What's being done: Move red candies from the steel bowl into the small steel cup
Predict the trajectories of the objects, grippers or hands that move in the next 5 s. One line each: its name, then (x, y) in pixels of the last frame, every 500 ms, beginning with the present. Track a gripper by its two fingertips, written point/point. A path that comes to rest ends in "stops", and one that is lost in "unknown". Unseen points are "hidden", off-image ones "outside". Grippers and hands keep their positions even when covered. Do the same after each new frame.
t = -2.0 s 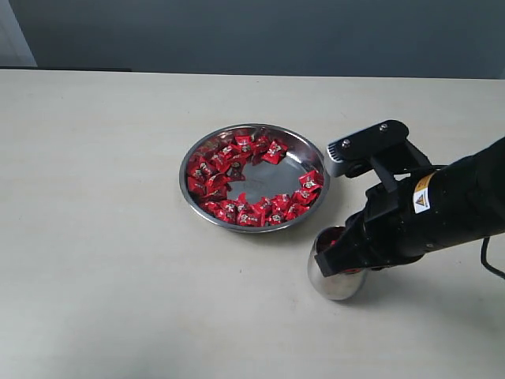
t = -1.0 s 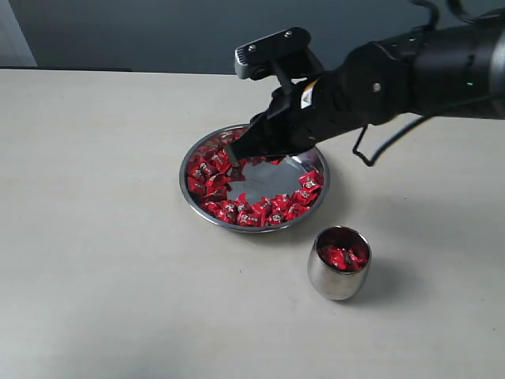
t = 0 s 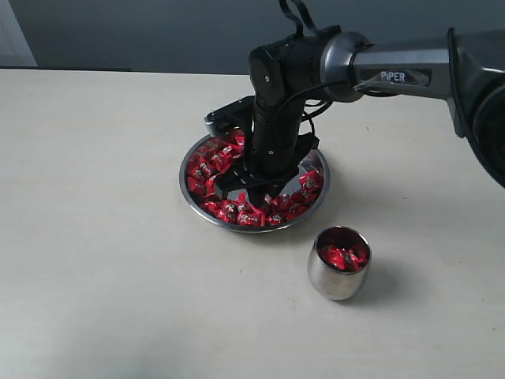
red wrapped candy: (263, 206) (260, 207) (259, 202) (258, 197) (288, 200) (320, 208) (332, 224) (344, 240) (353, 253) stops
robot's right gripper: (250, 207)/(267, 198) (241, 213)/(256, 202) (237, 218)/(263, 198) (251, 207)/(254, 205) (247, 154)/(249, 153) (316, 206)/(318, 205) (331, 239)/(333, 237) (307, 217)/(328, 205) (267, 152)/(288, 144) (236, 182)/(254, 174) (229, 204)/(246, 197)

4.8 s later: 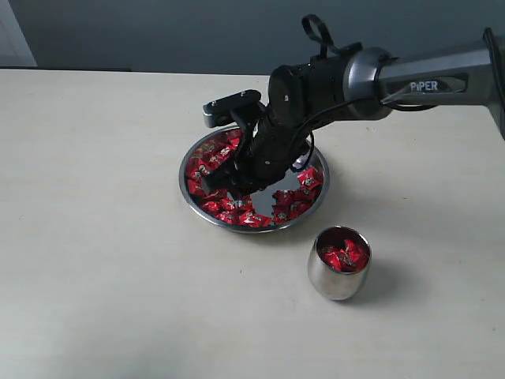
red wrapped candy: (244, 202) hidden hidden (341, 225) hidden hidden (339, 249) stops
robot's right gripper: (229, 197)/(247, 189) (232, 211)/(246, 205) (243, 154)/(256, 149) (329, 232)/(342, 225) (332, 243)/(346, 234) (313, 227)/(336, 214) (268, 143)/(292, 133) (249, 175)/(268, 163) (270, 185)/(290, 175) (271, 198)/(290, 188) (273, 196)/(284, 190)

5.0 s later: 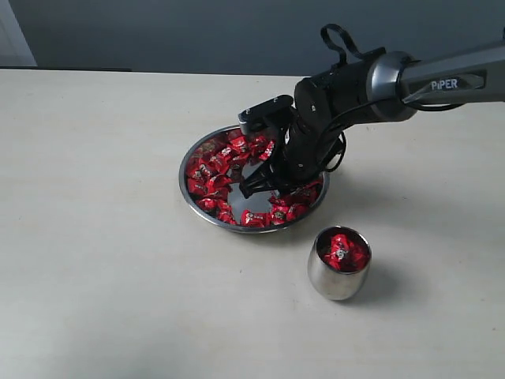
red wrapped candy: (282, 198) (291, 149) hidden hidden hidden hidden hidden (335, 239) stops
robot's right gripper: (273, 196)/(284, 190) (275, 132)/(275, 132) (325, 171)/(326, 171) (341, 226)/(341, 226) (335, 235)/(336, 235) (330, 242)/(344, 236) (331, 231)/(346, 224) (314, 163)/(330, 157) (260, 126)/(285, 114) (250, 158)/(274, 146) (228, 148)/(253, 138)

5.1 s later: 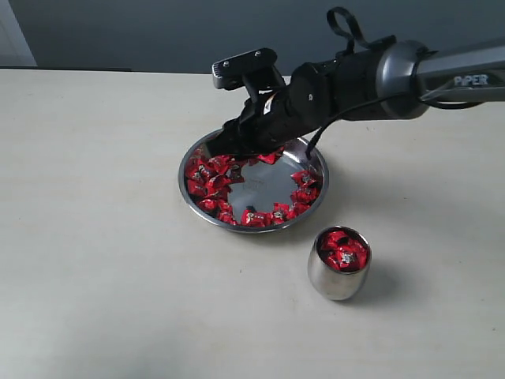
red wrapped candy: (234, 173) (240, 172) (244, 171) (244, 171) (244, 171) hidden hidden hidden hidden (342, 223) (336, 232)
robot's right gripper: (224, 149)/(248, 140) (209, 168)/(233, 160) (222, 171)/(243, 159) (229, 169)/(244, 159) (231, 171)/(250, 158) (236, 177)/(254, 166) (241, 175)/(248, 171) (256, 140)/(256, 140) (326, 197)/(326, 197) (350, 235)/(350, 235) (342, 239)/(357, 232)

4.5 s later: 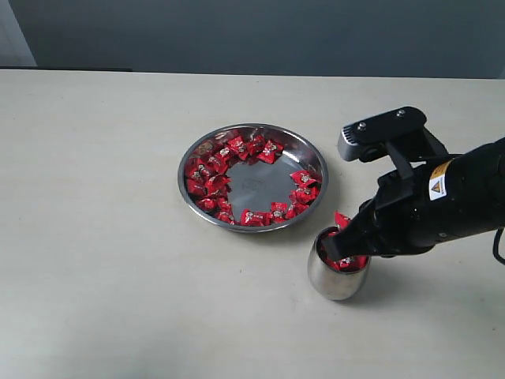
red wrapped candy: (342, 223) (336, 232) (330, 241) (327, 246) (327, 246) (327, 246) (327, 246) (326, 246) (325, 246) (325, 244) (324, 240)
red wrapped candy: (217, 184) (217, 184) (217, 184) (216, 184) (215, 186) (229, 165) (243, 145) (288, 184) (333, 222) (344, 242) (341, 245)
robot's right gripper: (350, 235)/(350, 235) (342, 239)/(357, 232) (295, 162)/(310, 156) (221, 170)/(247, 158) (205, 187)/(230, 182) (216, 172)/(216, 172) (256, 145)/(256, 145) (334, 197)/(334, 197) (352, 233)/(352, 233) (357, 243)/(357, 243) (351, 249)/(351, 249)

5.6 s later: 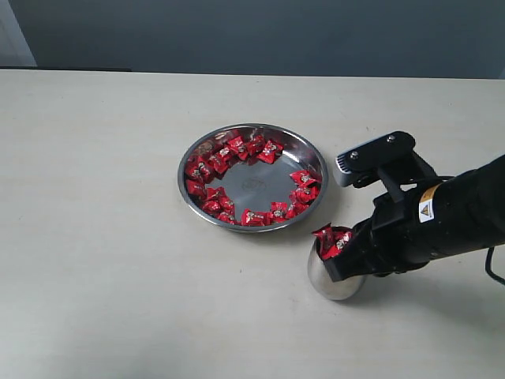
robot's right gripper: (344, 255)/(361, 246) (350, 242)/(367, 233) (323, 165)/(341, 159) (291, 117)/(309, 111) (256, 117)/(272, 111) (259, 139)/(266, 136) (262, 134)/(262, 134) (266, 136)/(266, 136) (501, 33)/(501, 33) outside outside

